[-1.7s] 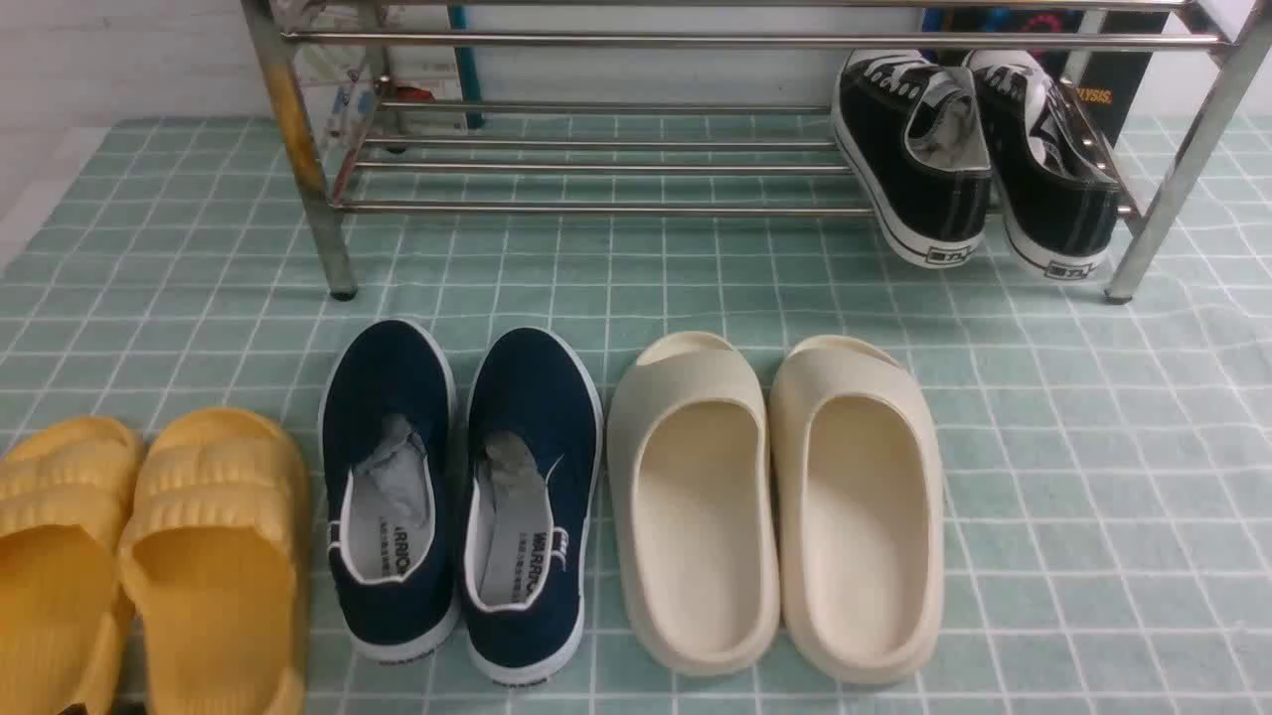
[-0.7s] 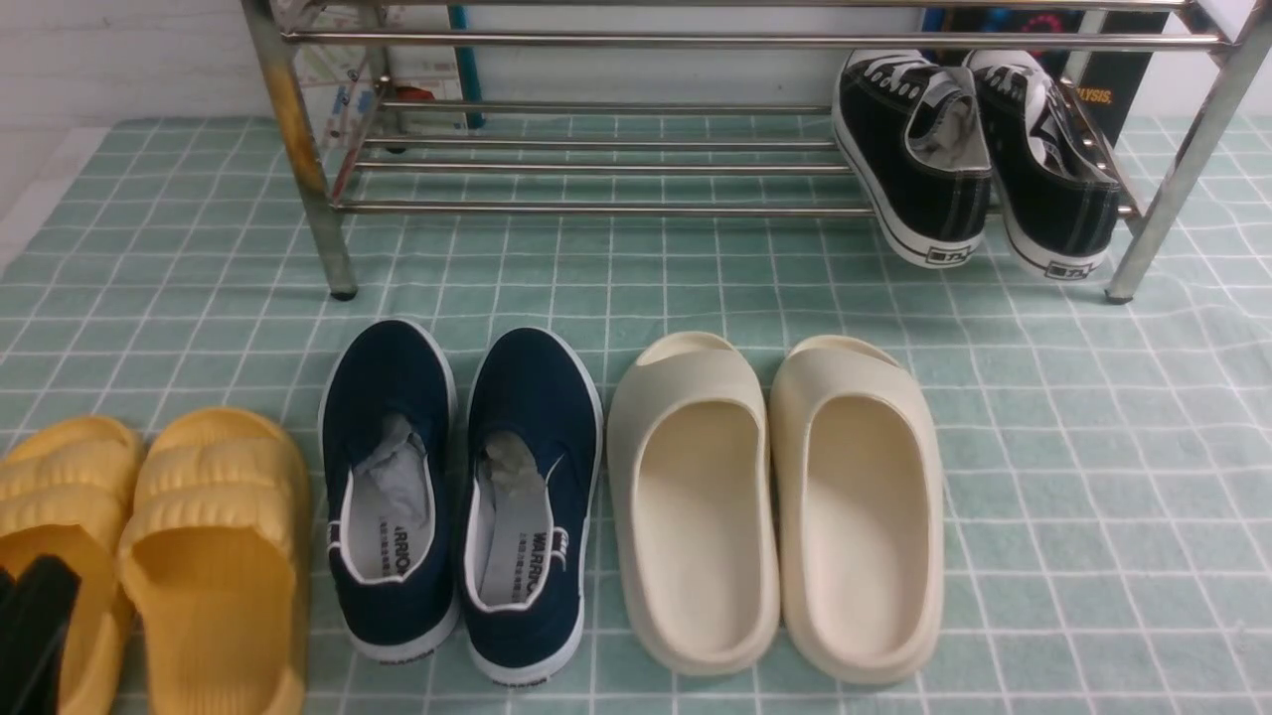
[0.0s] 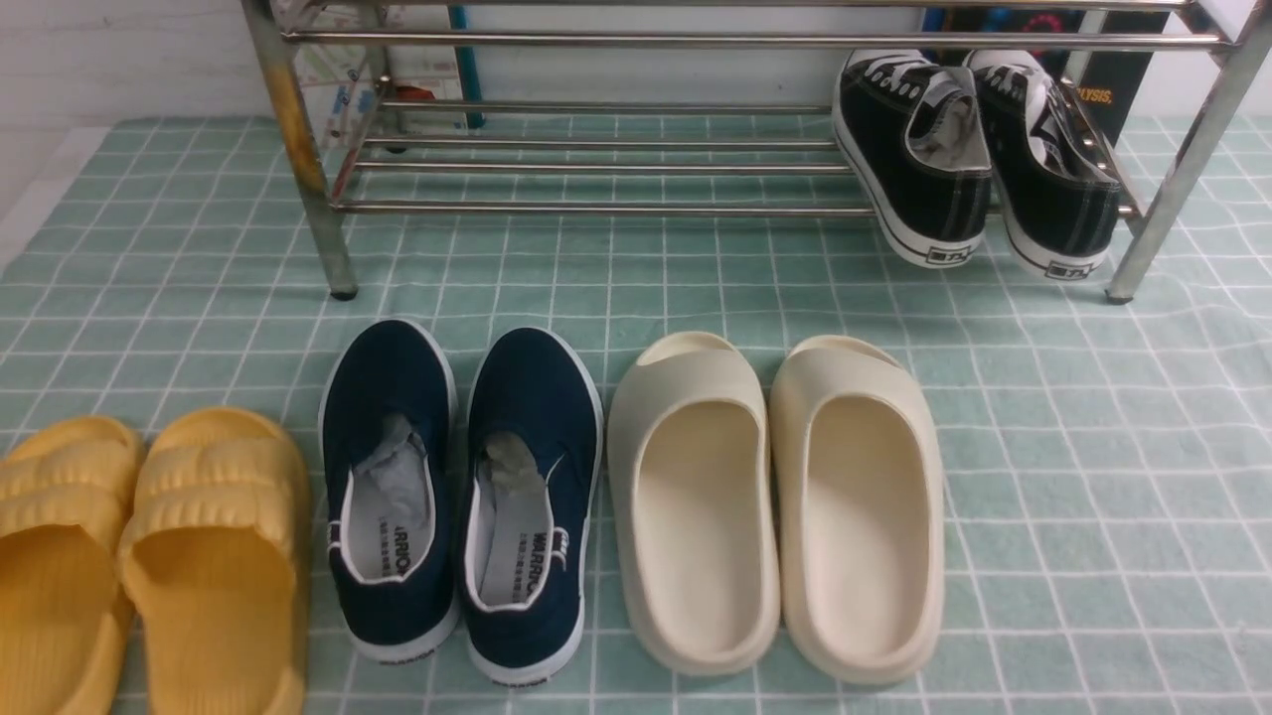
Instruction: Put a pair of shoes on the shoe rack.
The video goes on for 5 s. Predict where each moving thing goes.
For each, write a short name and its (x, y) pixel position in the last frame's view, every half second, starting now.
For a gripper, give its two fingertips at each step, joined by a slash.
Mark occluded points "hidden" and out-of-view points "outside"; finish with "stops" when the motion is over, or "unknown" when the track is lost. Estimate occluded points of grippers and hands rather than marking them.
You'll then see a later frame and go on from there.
navy slip-on shoe: (390, 489) (390, 489) (390, 489) (394, 466) (417, 352) (439, 238) (480, 184) (485, 169) stops
robot's left gripper: outside (76, 341)/(76, 341) (344, 440)/(346, 440) (331, 534)/(399, 524) (353, 427)/(357, 426) (411, 250)/(415, 250) (460, 187)/(463, 187) (449, 175)/(452, 175) (453, 179)/(456, 178) (443, 156)/(483, 142) (412, 162)/(460, 154)

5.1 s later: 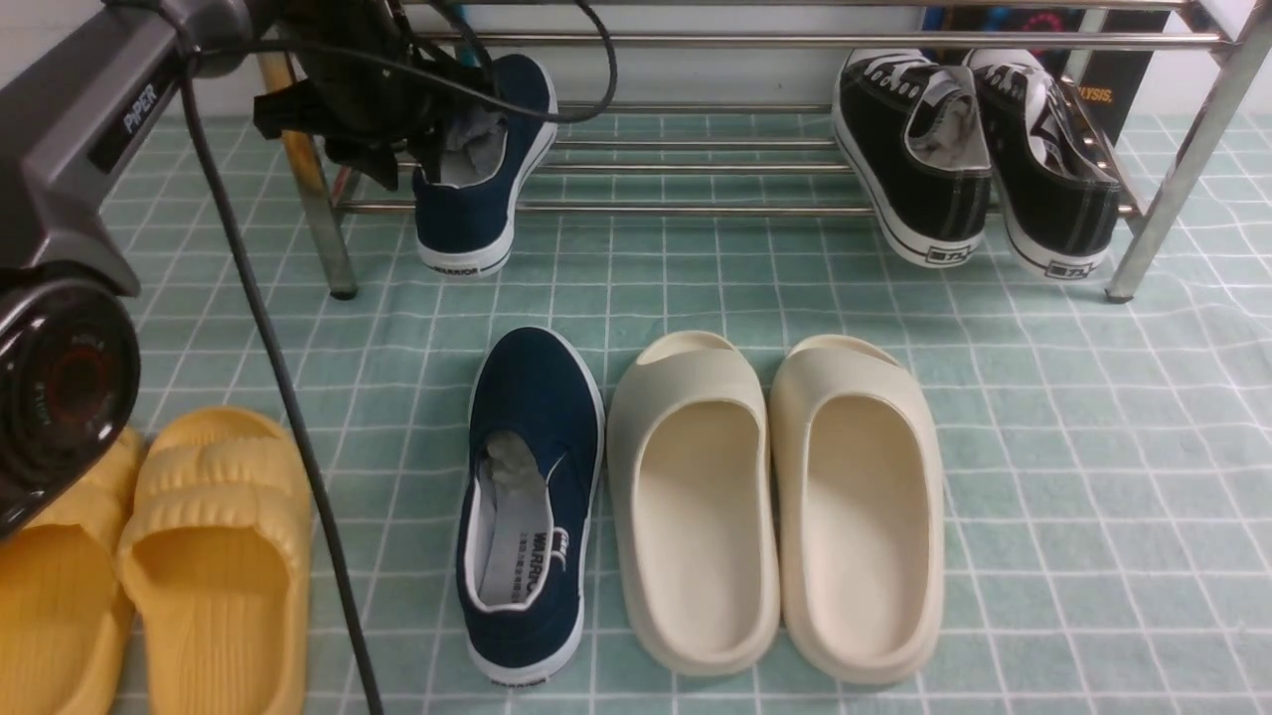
navy slip-on shoe: (531, 505) (531, 505) (531, 505) (531, 505) (531, 505) (531, 505) (538, 472) (558, 392) (577, 312) (625, 226) (617, 164)
robot's left gripper: (419, 173)/(457, 168) (504, 262)/(520, 258) (491, 232)/(491, 232) (488, 213)/(488, 213) (493, 249)/(493, 249) (493, 214)/(493, 214) (461, 392)/(461, 392) (431, 522)/(498, 522) (493, 458)/(494, 458) (604, 240)/(605, 240) (603, 160)/(603, 160)

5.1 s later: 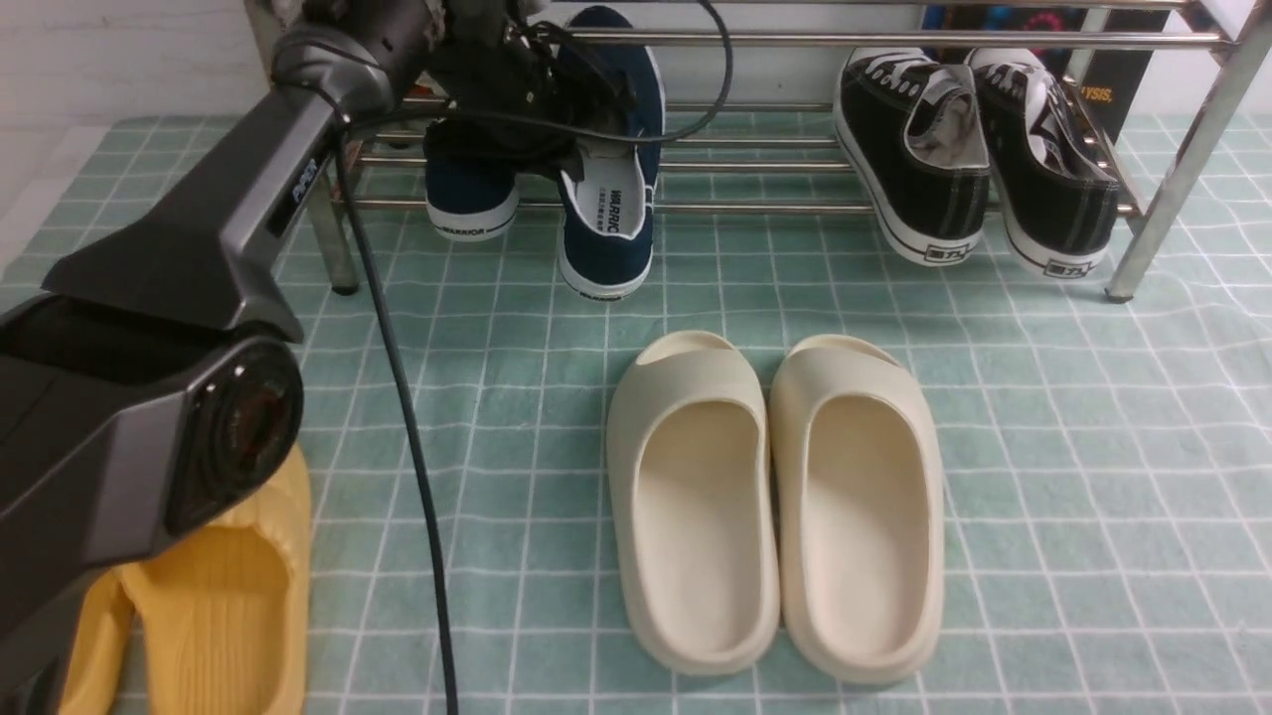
robot's left gripper: (602, 166)/(602, 166) (608, 141)/(608, 140) (583, 128)/(626, 115) (555, 97)/(580, 93) (313, 45)/(313, 45) (81, 346)/(81, 346) (192, 514)/(192, 514) (147, 548)/(147, 548) outside stops

